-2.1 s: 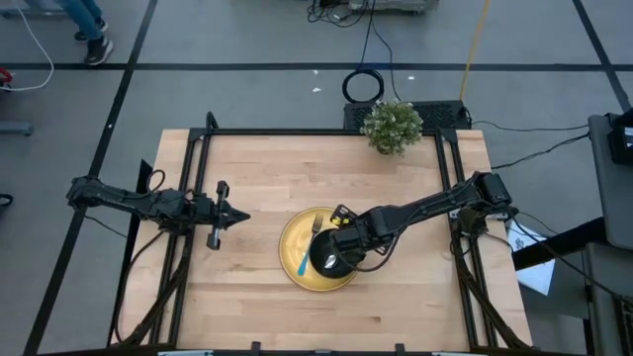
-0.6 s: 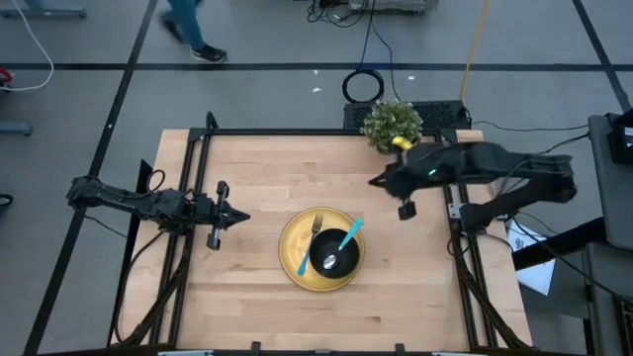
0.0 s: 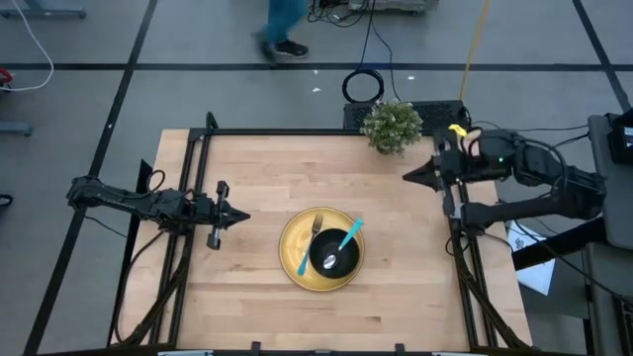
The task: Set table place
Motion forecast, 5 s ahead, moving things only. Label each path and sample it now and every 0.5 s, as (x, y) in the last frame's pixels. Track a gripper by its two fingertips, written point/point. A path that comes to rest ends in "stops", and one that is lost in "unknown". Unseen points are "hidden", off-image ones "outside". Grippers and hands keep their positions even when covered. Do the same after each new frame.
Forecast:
robot's left gripper: (250, 216)/(250, 217) (251, 216)/(250, 217) (251, 216)/(250, 217) (251, 211)/(251, 211) (250, 188)/(250, 189) (251, 186)/(251, 187) (253, 204)/(253, 204) (251, 210)/(251, 211) stops
robot's right gripper: (405, 175)/(405, 175) (423, 180)/(423, 180) (419, 208)/(419, 208) (409, 206)/(409, 206) (398, 204)/(398, 204) (399, 209)/(399, 209) (399, 215)/(399, 215) (403, 218)/(403, 218) (400, 220)/(400, 220) (401, 227)/(401, 227) (401, 227)/(401, 227)

